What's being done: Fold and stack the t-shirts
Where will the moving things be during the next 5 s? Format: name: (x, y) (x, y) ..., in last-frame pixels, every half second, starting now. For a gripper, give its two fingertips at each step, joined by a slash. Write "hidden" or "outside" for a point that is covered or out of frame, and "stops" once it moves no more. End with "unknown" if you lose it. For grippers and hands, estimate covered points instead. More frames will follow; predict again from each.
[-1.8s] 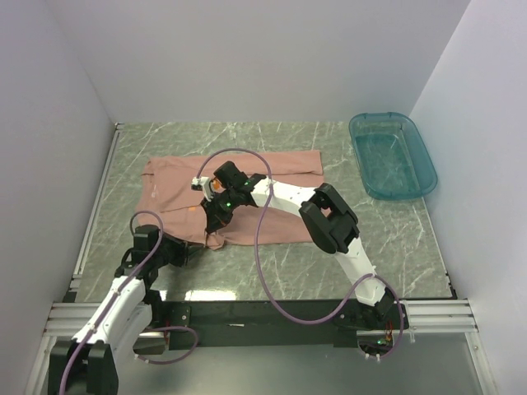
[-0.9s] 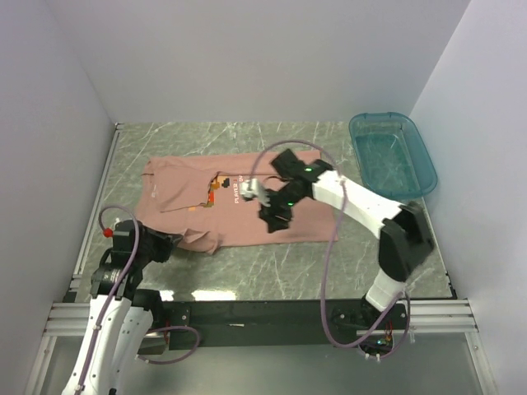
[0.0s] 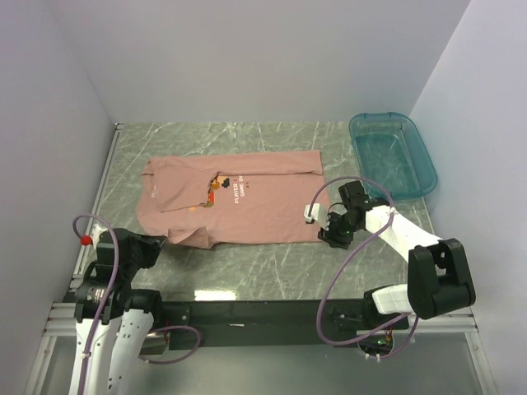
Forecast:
robot's left gripper: (164, 237)/(164, 237) (164, 238)/(164, 238) (166, 234)/(166, 234) (168, 221)/(168, 221) (171, 217)/(171, 217) (178, 230)/(178, 230) (181, 240)/(181, 240) (182, 243)/(182, 243) stops
robot's right gripper: (331, 246)/(333, 235) (333, 241)/(333, 239) (334, 236)/(334, 236) (331, 222)/(331, 222) (331, 226)/(333, 222) (250, 233)/(248, 222) (199, 245)/(196, 233) (200, 250)/(195, 238) (200, 250)/(197, 241) (203, 250)/(203, 250) (209, 256)/(207, 251)

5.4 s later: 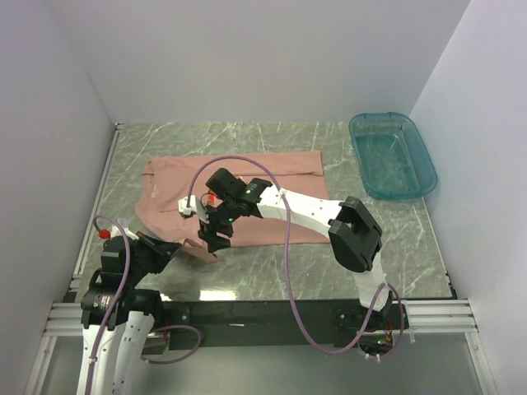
robot's left gripper: (180, 244)/(180, 244) (180, 245)/(180, 245) (177, 244)/(177, 244) (177, 244)/(177, 244) (177, 244)/(177, 244) (177, 244)/(177, 244) (176, 243)/(176, 243) (166, 257)/(176, 235) (170, 256)/(174, 244) (172, 249)/(172, 249) (169, 246)/(169, 246)
robot's right gripper: (208, 252)/(206, 236) (189, 252)/(188, 239) (198, 253)/(197, 249) (196, 262)/(194, 254) (196, 264)/(199, 245) (186, 261)/(191, 246) (189, 256)/(189, 256) (188, 258)/(188, 258) (189, 258)/(189, 258) (189, 254)/(189, 254) (186, 256)/(188, 248)

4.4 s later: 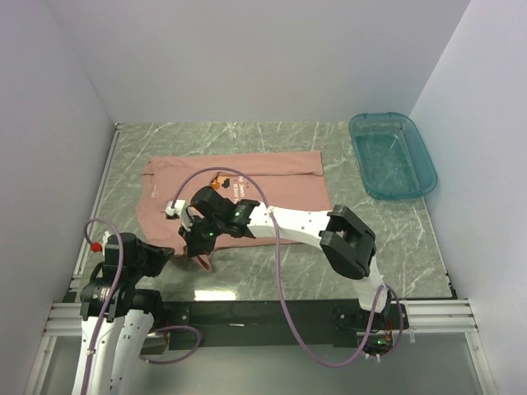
pink t-shirt: (231, 202) (231, 202) (231, 202) (232, 201) (232, 201) (232, 200) (232, 197) (233, 191) (234, 186) stops
robot's left gripper: (172, 249)/(172, 249) (170, 246)/(170, 246) (166, 240)/(166, 240) (165, 231)/(165, 231) (166, 226)/(166, 226) (167, 221)/(167, 221) (169, 206)/(169, 206) (168, 188)/(168, 188) (163, 173)/(163, 173) (164, 163)/(164, 163) (165, 158)/(165, 158)
robot's right gripper: (189, 255)/(189, 255) (187, 255)/(189, 250) (227, 250)/(223, 236) (336, 250)/(336, 237) (334, 243)/(334, 235) (332, 236)/(332, 236) (332, 219)/(332, 219) (331, 205)/(331, 205) (330, 197)/(330, 197) (328, 187)/(328, 187) (327, 182)/(327, 182)

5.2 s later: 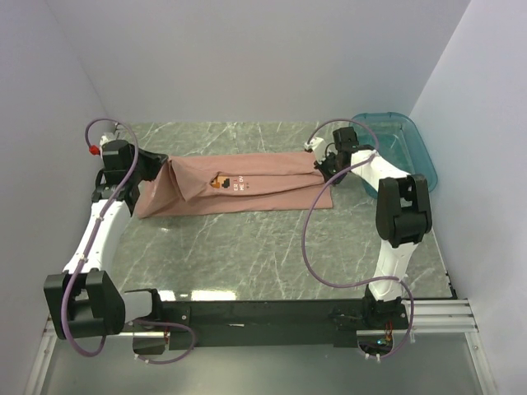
robot's left gripper: (165, 156)/(165, 156) (166, 154)/(166, 154) (166, 150)/(166, 150) (167, 147)/(167, 147) (169, 146)/(169, 146) (175, 140)/(175, 140) (181, 137)/(181, 137) (172, 140)/(184, 128) (131, 171)/(146, 155) (141, 199)/(155, 187) (137, 200)/(151, 191)
robot's right gripper: (327, 182)/(327, 182) (326, 182)/(326, 182) (325, 178)/(326, 178) (319, 178)/(324, 173) (307, 182)/(311, 176) (303, 187)/(306, 181) (303, 188)/(306, 182) (303, 189)/(306, 183) (310, 206)/(313, 198) (321, 202)/(327, 197) (317, 205)/(323, 200)

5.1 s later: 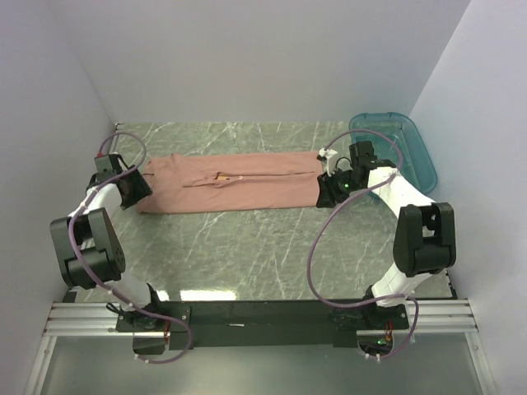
pink t-shirt: (234, 182) (234, 182) (234, 182) (234, 182) (234, 182) (234, 182) (235, 182) (240, 186) (245, 189) stops
robot's left gripper: (137, 201)/(151, 192) (138, 201)/(152, 193) (132, 189)/(150, 179) (135, 190)/(153, 181) (146, 202)/(163, 194) (144, 200)/(160, 195) (143, 200)/(157, 195) (144, 199)/(156, 195) (147, 192)/(161, 187) (183, 186)/(191, 181) (195, 186)/(202, 180)
robot's right gripper: (317, 206)/(323, 201) (321, 204)/(328, 201) (324, 203)/(332, 201) (322, 201)/(330, 198) (324, 197)/(333, 196) (322, 200)/(329, 198) (326, 201)/(326, 201) (330, 211)/(330, 211) (337, 217)/(337, 217) (334, 208)/(343, 204) (325, 207)/(333, 201)

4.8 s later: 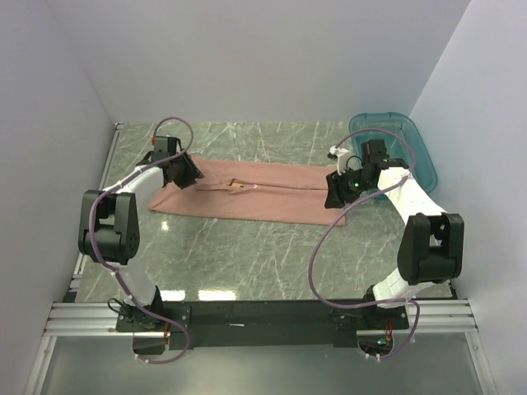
robot's left gripper: (196, 181)/(203, 176) (194, 188)/(201, 182) (200, 183)/(200, 183) (210, 158)/(210, 158) (225, 154)/(225, 154) (229, 154)/(229, 153) (197, 150)/(210, 145) (152, 191)/(164, 185) (154, 197)/(165, 194) (160, 201)/(168, 199) (157, 203)/(166, 201)
robot's right gripper: (325, 206)/(333, 201) (325, 207)/(332, 202) (324, 208)/(331, 202) (324, 207)/(332, 202) (325, 207)/(332, 202) (325, 207)/(332, 202) (326, 209)/(334, 204) (330, 209)/(338, 204) (329, 209)/(336, 205) (329, 209)/(337, 205) (337, 208)/(346, 204)

